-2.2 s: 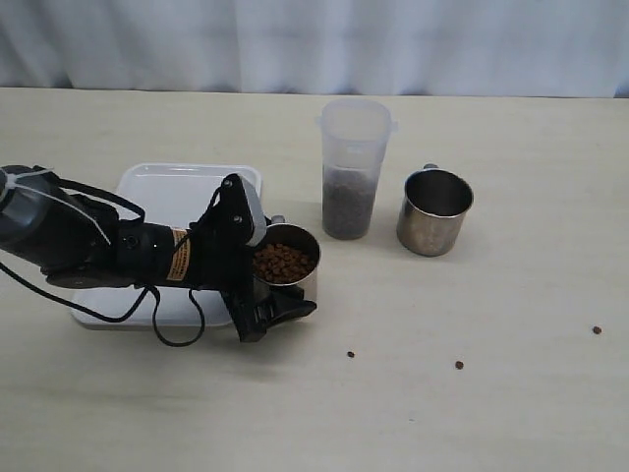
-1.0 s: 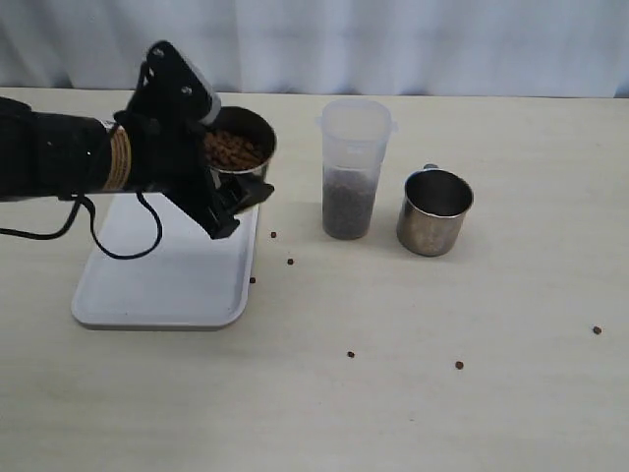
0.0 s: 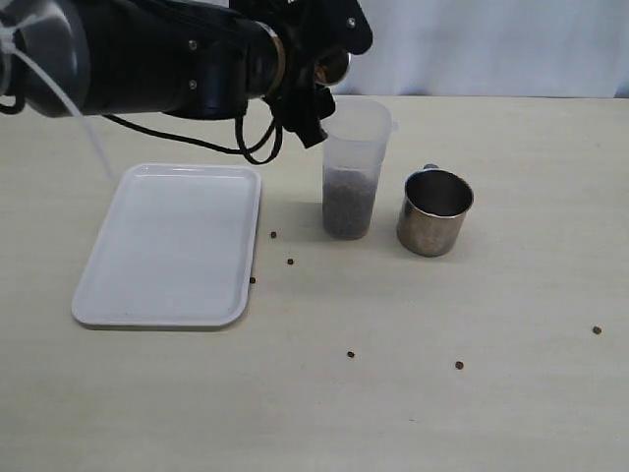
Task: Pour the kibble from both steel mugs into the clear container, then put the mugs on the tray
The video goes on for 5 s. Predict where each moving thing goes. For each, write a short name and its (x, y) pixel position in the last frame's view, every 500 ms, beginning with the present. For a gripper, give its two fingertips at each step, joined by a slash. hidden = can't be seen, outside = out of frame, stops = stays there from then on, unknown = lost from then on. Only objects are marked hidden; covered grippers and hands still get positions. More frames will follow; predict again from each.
steel mug: (313, 48) (327, 43) (323, 42) (317, 44) (316, 42) (317, 39) (322, 35) (327, 34) (333, 33) (327, 32) (335, 30)
robot's left gripper: (292, 30)/(319, 84) (317, 24)/(331, 84) (327, 9)/(334, 71) (324, 23)/(324, 83) (326, 22)/(321, 82) (329, 23)/(321, 82) (333, 13)/(322, 72) (339, 15)/(322, 73) (351, 16)/(332, 72) (348, 16)/(324, 71) (355, 15)/(327, 68)

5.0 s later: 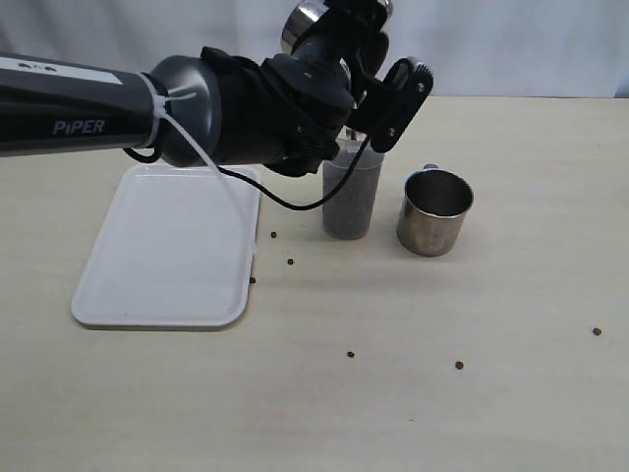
steel mug: (335, 30) (336, 29) (346, 27) (353, 29) (359, 35) (350, 34) (339, 32) (327, 29) (319, 45) (254, 73) (183, 134)
robot's left gripper: (355, 15)/(327, 68) (359, 14)/(327, 65) (368, 16)/(329, 63) (383, 12)/(339, 54) (394, 24)/(341, 54) (391, 25)/(337, 53) (379, 18)/(326, 47) (363, 7)/(312, 44) (326, 1)/(302, 66) (271, 65)/(268, 120) (173, 142)/(192, 168)

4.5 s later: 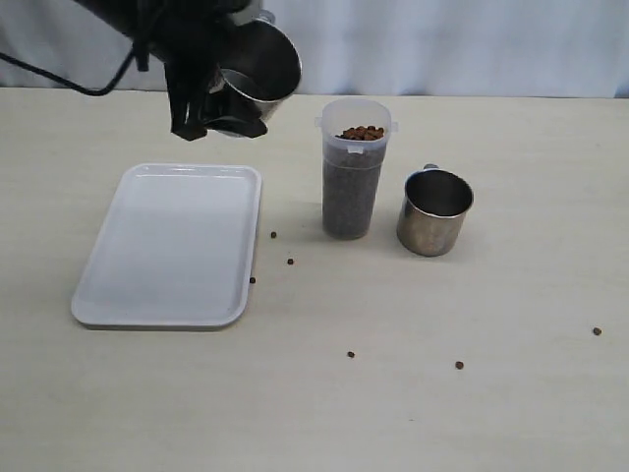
steel mug: (254, 73) (183, 134) (156, 164) (158, 173) (160, 183) stops
robot's left gripper: (271, 65)/(268, 120) (173, 142)/(192, 168) (168, 161)/(192, 177) (165, 166)/(189, 190) (127, 127)/(150, 137) (6, 108)/(6, 108) outside outside outside outside outside

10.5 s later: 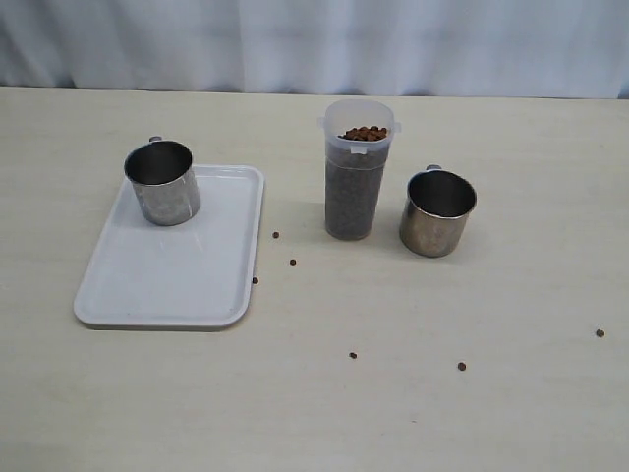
steel mug: (434, 211) (434, 211) (435, 211) (440, 210) (442, 209) (448, 212) (462, 220) (428, 255) (308, 245) (255, 244) (224, 247)
robot's right gripper: outside (491, 243)/(556, 222) (426, 225)/(479, 208) (414, 210)/(465, 196) (413, 206)/(464, 193) (418, 207)/(462, 196) (447, 221)/(496, 209) (401, 264)/(442, 233) (286, 280)/(316, 224) (185, 231)/(214, 182) (183, 258)/(209, 215)

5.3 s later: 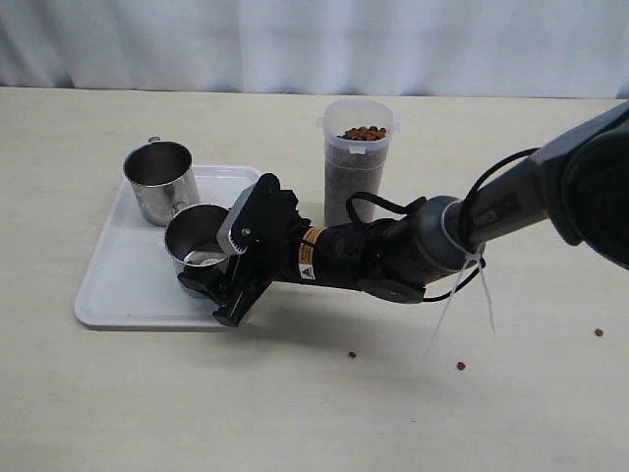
robot's right gripper: (186, 269)/(212, 225) (172, 242)/(205, 192) (226, 150)/(282, 123) (392, 195)/(397, 192) (486, 249)/(491, 246) (564, 208)/(568, 206) outside outside outside stops

